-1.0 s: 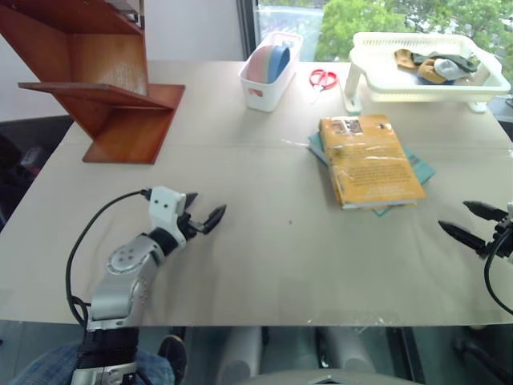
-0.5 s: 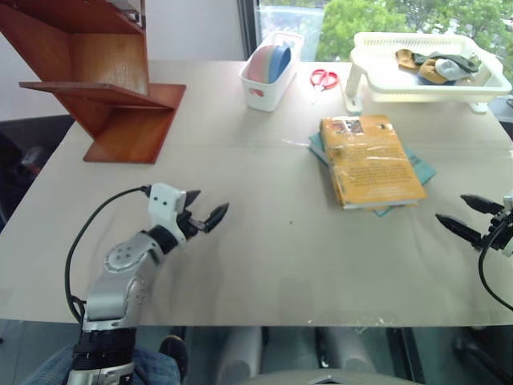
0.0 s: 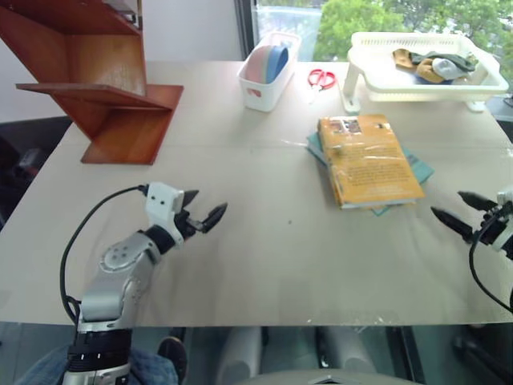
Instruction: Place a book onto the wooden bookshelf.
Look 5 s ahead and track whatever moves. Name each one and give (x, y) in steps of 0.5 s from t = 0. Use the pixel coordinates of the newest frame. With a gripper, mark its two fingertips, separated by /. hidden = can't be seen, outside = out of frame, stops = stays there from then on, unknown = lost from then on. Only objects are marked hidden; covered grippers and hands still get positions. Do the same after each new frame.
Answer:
thick orange book: (370, 161) (364, 160) (343, 164) (306, 198) (292, 225) (291, 226) (285, 226) (285, 226) (285, 226) (281, 193) (212, 75)
teal book: (370, 165) (364, 164) (349, 167) (316, 193) (301, 213) (298, 213) (292, 214) stops
left gripper: (199, 190)/(227, 203) (188, 182)/(214, 201) (176, 184)/(202, 202) (162, 191)/(190, 209) (168, 205)/(188, 235) (166, 209)/(182, 242) (202, 216)/(208, 239) (245, 224)/(240, 233) (256, 237)/(252, 242) (252, 217)/(248, 225) (173, 104)/(167, 110)
right gripper: (430, 207)/(458, 192) (415, 151)/(442, 151) (377, 164)/(402, 162) (341, 198)/(361, 177) (329, 219)/(348, 196) (332, 206)/(345, 185) (364, 208)/(370, 176) (414, 209)/(413, 166) (418, 214)/(420, 172) (422, 207)/(424, 164) (445, 146)/(434, 105)

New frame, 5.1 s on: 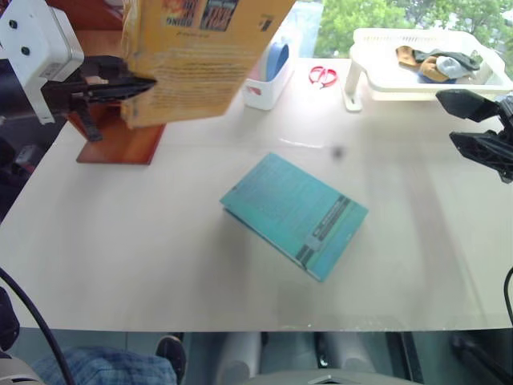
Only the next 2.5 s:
thick orange book: (199, 51) (138, 14) (109, 41) (90, 63) (82, 73) (79, 76)
left gripper: (157, 82)/(151, 87) (114, 10)/(114, 26) (89, 35)/(91, 53) (70, 54)/(73, 74) (63, 74)/(76, 103) (75, 101)/(108, 143)
right gripper: (450, 134)/(436, 94) (471, 127)/(443, 66) (470, 127)/(442, 65) (470, 128)/(442, 64) (461, 137)/(437, 81) (436, 160)/(422, 124)

